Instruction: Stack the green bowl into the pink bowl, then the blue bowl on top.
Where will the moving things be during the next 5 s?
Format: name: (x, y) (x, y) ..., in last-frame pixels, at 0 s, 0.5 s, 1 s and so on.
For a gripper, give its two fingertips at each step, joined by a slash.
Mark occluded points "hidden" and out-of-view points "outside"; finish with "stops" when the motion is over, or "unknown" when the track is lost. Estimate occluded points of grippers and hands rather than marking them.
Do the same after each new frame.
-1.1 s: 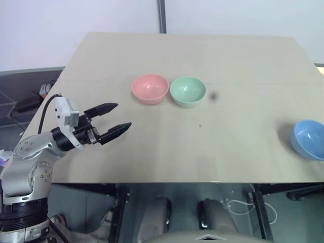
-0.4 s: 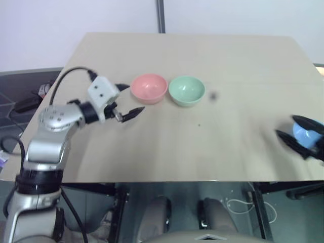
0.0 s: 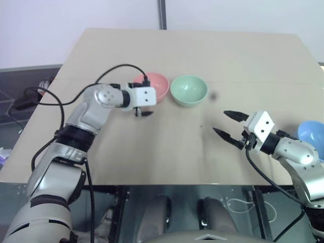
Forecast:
pink bowl: (150, 89) (157, 89) (188, 117) (197, 116) (199, 119) stops
green bowl: (188, 91) (205, 89) (192, 90) (198, 89) (200, 88) (200, 87) (200, 86) (199, 86) (200, 85) (203, 85) (204, 85)
left gripper: (149, 88)/(154, 112) (158, 100)/(158, 107) (186, 133)/(187, 140) (197, 132)/(195, 140) (200, 118)/(192, 131) (197, 103)/(188, 114) (195, 96)/(188, 106) (194, 95)/(189, 103) (193, 91)/(189, 98) (194, 89)/(190, 96) (197, 92)/(193, 99)
right gripper: (223, 112)/(212, 128) (229, 113)/(217, 128) (245, 110)/(227, 130) (251, 109)/(231, 128) (251, 111)/(230, 130) (251, 113)/(230, 131) (262, 114)/(238, 131) (288, 118)/(260, 135) (294, 116)/(263, 133) (296, 117)/(264, 134) (297, 117)/(264, 134)

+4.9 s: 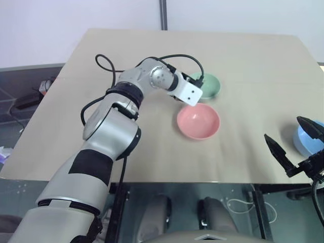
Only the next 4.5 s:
green bowl: (204, 87) (204, 81) (206, 86) (204, 100) (201, 111) (198, 117) (198, 117) (198, 117) (200, 116) (202, 114)
blue bowl: (312, 140) (312, 140) (312, 140) (312, 140) (312, 140) (312, 139) (313, 135) (313, 129) (270, 119) (209, 111)
left gripper: (197, 92)/(192, 99) (199, 94)/(195, 100) (193, 101)/(193, 106) (191, 101)/(191, 113) (191, 91)/(193, 113) (187, 89)/(191, 118) (181, 99)/(183, 128) (176, 101)/(181, 129) (168, 98)/(176, 123) (159, 94)/(171, 116)
right gripper: (297, 117)/(264, 134) (297, 118)/(264, 135) (302, 125)/(269, 142) (308, 132)/(278, 147) (315, 131)/(286, 144) (319, 135)/(293, 142) (309, 133)/(292, 138) (299, 127)/(288, 131) (258, 124)/(251, 129) (200, 119)/(195, 129)

